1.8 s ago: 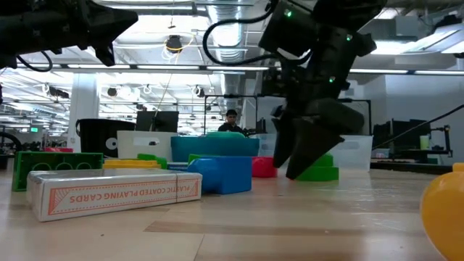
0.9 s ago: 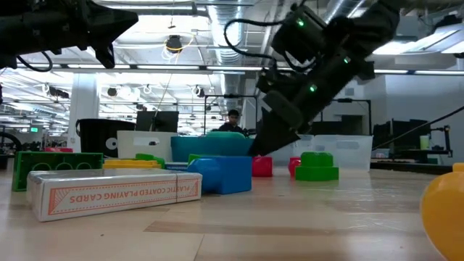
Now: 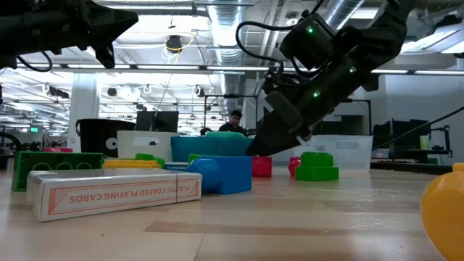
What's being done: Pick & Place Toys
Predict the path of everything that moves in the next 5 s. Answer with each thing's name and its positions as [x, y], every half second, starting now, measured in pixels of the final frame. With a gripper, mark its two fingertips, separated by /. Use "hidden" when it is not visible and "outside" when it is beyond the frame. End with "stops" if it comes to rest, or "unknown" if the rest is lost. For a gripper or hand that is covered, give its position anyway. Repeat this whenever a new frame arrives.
long red block: [248, 166] [248, 166] [248, 166] [248, 166] [248, 166] [251, 154] [257, 125] [264, 96] [288, 101] [287, 122] [281, 144]
short red block: [305, 167] [307, 167] [323, 167] [334, 167] stops
robot's left gripper: [138, 17]/[138, 17] [138, 17]/[138, 17] [138, 17]/[138, 17] [138, 17]/[138, 17] [138, 17]/[138, 17] [138, 17]/[138, 17] [138, 17]/[138, 17] [138, 17]/[138, 17] [140, 21]/[140, 21] [140, 21]/[140, 21] [141, 30]/[141, 30]
robot's right gripper: [248, 153]/[259, 156] [255, 162]/[267, 167] [263, 171]/[274, 172] [258, 165]/[267, 165] [259, 166]/[267, 166] [259, 166]/[266, 165] [256, 159]/[262, 160] [279, 94]/[287, 98] [300, 92]/[314, 92] [280, 120]/[293, 120] [275, 129]/[289, 130]

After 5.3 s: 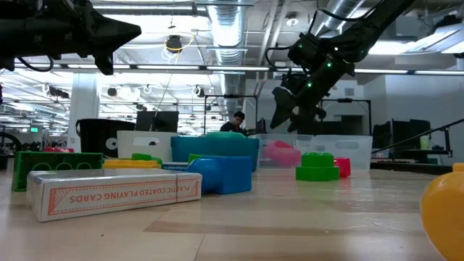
robot's left gripper: [141, 30]/[141, 30] [141, 29]/[141, 29] [140, 22]/[140, 21] [135, 4]/[135, 4] stops
robot's right gripper: [271, 127]/[288, 131] [276, 103]/[293, 106] [301, 100]/[320, 102] [316, 130]/[336, 128] [323, 139]/[343, 135] [323, 159]/[344, 161] [326, 163]/[347, 164] [329, 166]/[346, 164] [326, 164]/[343, 164] [331, 168]/[346, 167] [326, 159]/[334, 160]

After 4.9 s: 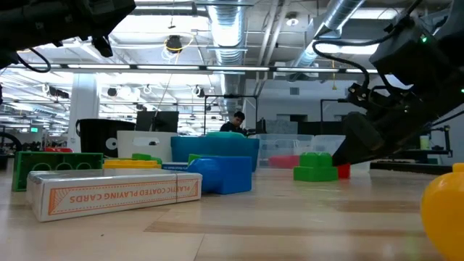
short red block: [333, 167] [321, 168] [313, 168] [309, 168] [309, 168] [284, 169] [276, 169] [279, 169] [284, 169] [284, 169] [291, 169]
green two-stud block: [315, 167] [315, 167] [315, 168] [316, 168] [317, 168] [278, 169] [255, 168] [267, 170] [282, 170] [281, 170] [317, 176]
robot's right gripper: [330, 164]/[341, 164] [327, 156]/[327, 156] [321, 157]/[330, 159] [313, 149]/[324, 157] [317, 156]/[327, 161] [278, 171]/[291, 174] [250, 174]/[263, 175] [263, 177]/[273, 183] [272, 175]/[281, 181] [269, 176]/[277, 183] [273, 186]/[277, 191]

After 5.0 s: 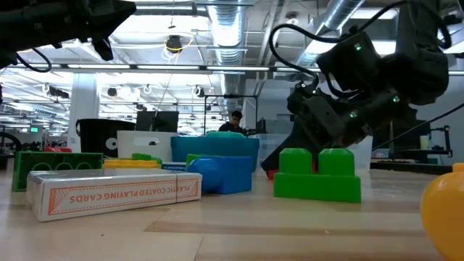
short red block: [291, 169] [293, 168] [294, 167] [308, 154] [310, 89] [288, 108] [274, 129] [274, 161] stops
robot's left gripper: [136, 7]/[136, 6] [136, 7]/[136, 7] [136, 8]/[136, 8] [136, 8]/[136, 8] [136, 8]/[136, 8] [138, 14]/[138, 14] [140, 23]/[140, 23] [138, 14]/[138, 14] [137, 10]/[137, 10] [146, 30]/[145, 30] [151, 37]/[151, 37]
robot's right gripper: [273, 186]/[277, 191] [280, 191]/[282, 193] [282, 191]/[285, 189] [282, 163]/[288, 163] [290, 92]/[298, 96] [269, 108]/[277, 113] [254, 97]/[265, 104] [282, 68]/[291, 78] [374, 21]/[363, 53] [394, 58]/[374, 84] [358, 124]/[350, 135]

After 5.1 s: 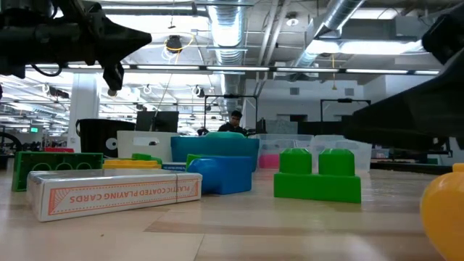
green two-stud block: [317, 176] [315, 176] [313, 177] [310, 177] [322, 153] [306, 90] [289, 85] [288, 93] [280, 123] [272, 152] [272, 152]
yellow block: [451, 213] [446, 214] [441, 214] stops
robot's left gripper: [151, 37]/[151, 37] [148, 17]/[148, 17] [148, 19]/[147, 18] [142, 12]/[142, 12] [141, 10]/[141, 10] [141, 14]/[141, 13] [144, 22]/[143, 22] [144, 24]/[144, 24] [144, 29]/[144, 28] [144, 27]/[144, 27] [147, 24]/[144, 16]
robot's right gripper: [351, 123]/[342, 136] [346, 172]/[334, 181] [295, 215]/[295, 208] [281, 219]/[282, 215] [292, 179]/[291, 180] [276, 89]/[280, 95] [267, 90]/[272, 92] [270, 99]/[276, 102] [268, 96]/[275, 101] [256, 79]/[262, 89] [264, 44]/[267, 58]

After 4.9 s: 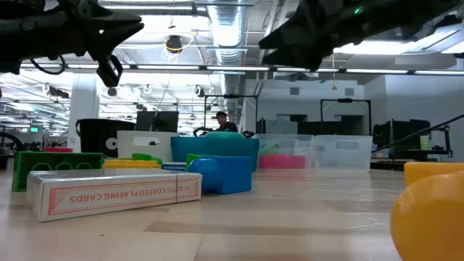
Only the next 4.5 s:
robot's left gripper: [143, 24]/[141, 20] [170, 26]/[163, 9] [175, 87]/[176, 80] [161, 112]/[159, 109] [171, 92]/[169, 81] [178, 68]/[178, 47] [179, 47]/[175, 21] stops
robot's right gripper: [260, 47]/[263, 61] [273, 42]/[277, 57] [280, 68]/[284, 77] [275, 72]/[282, 80] [311, 40]/[289, 66] outside/[363, 56] outside/[378, 144] outside/[404, 151] outside/[413, 207] outside/[406, 227]

